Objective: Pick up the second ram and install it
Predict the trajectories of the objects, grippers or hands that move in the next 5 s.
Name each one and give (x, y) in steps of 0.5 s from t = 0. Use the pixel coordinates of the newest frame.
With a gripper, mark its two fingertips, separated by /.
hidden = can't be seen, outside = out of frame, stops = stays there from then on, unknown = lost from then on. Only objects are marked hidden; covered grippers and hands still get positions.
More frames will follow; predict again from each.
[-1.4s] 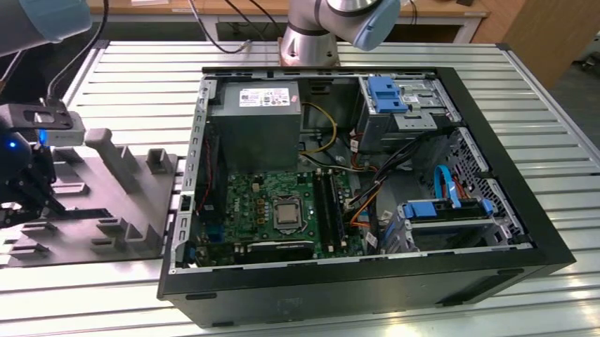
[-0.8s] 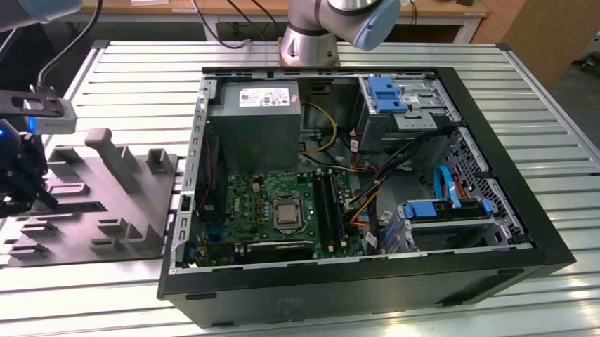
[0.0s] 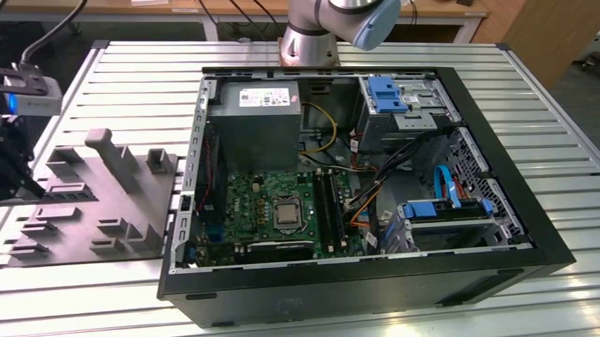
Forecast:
blue RAM stick: (44, 198) (32, 188) (21, 179) (9, 170) (2, 162) (1, 157) (1, 151) (0, 145) (0, 139) stops
gripper: (39, 203)/(39, 204) (29, 195)/(29, 196) (18, 186)/(17, 187) (6, 176)/(6, 177) outside outside outside outside outside outside outside

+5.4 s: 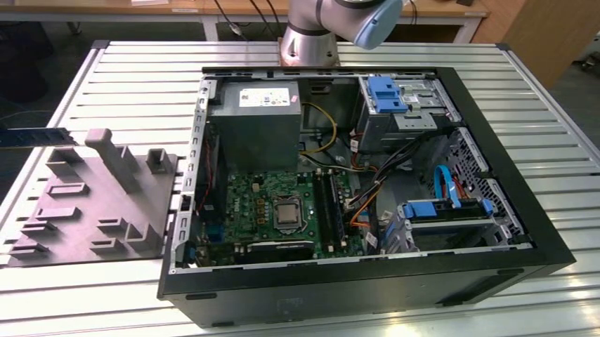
blue RAM stick: (3, 139) (15, 138) (29, 137) (45, 137) (62, 137) (76, 136) (89, 136) (102, 135) (113, 135) (125, 135) (137, 134)
gripper: (1, 146)/(1, 147) (16, 145)/(16, 146) (32, 144)/(32, 145) (48, 144)/(47, 145) (62, 143)/(61, 144) (74, 142)/(74, 144) (88, 142)/(87, 143) (101, 141)/(100, 142) (112, 141)/(112, 142) (124, 140)/(124, 141) (137, 140)/(137, 141)

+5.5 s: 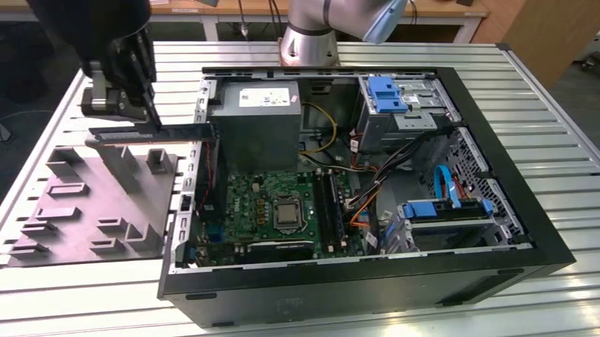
blue RAM stick: (152, 134) (164, 133) (178, 133) (193, 133) (208, 132) (223, 132) (238, 131) (252, 130) (267, 130) (282, 130) (298, 129)
gripper: (152, 139)/(151, 140) (166, 138)/(166, 139) (179, 138)/(179, 139) (193, 137)/(193, 138) (209, 136)/(209, 137) (223, 136)/(223, 137) (237, 135)/(237, 136) (250, 134)/(250, 135) (265, 134)/(265, 135) (281, 133)/(281, 134) (296, 132)/(296, 133)

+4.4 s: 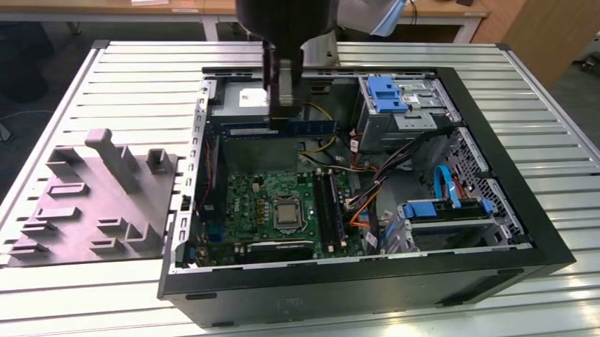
blue RAM stick: (279, 130) (295, 130) (306, 130) (310, 131) (314, 133) (313, 135) (313, 139) (312, 143) (312, 147) (311, 151) (311, 155)
gripper: (278, 133)/(278, 134) (293, 132)/(293, 133) (306, 132)/(306, 133) (312, 133)/(313, 134) (313, 135)/(314, 136) (313, 136)/(314, 137) (313, 141)/(313, 142) (313, 146)/(313, 147) (312, 151)/(312, 151) (312, 155)/(312, 156) (311, 159)/(312, 160)

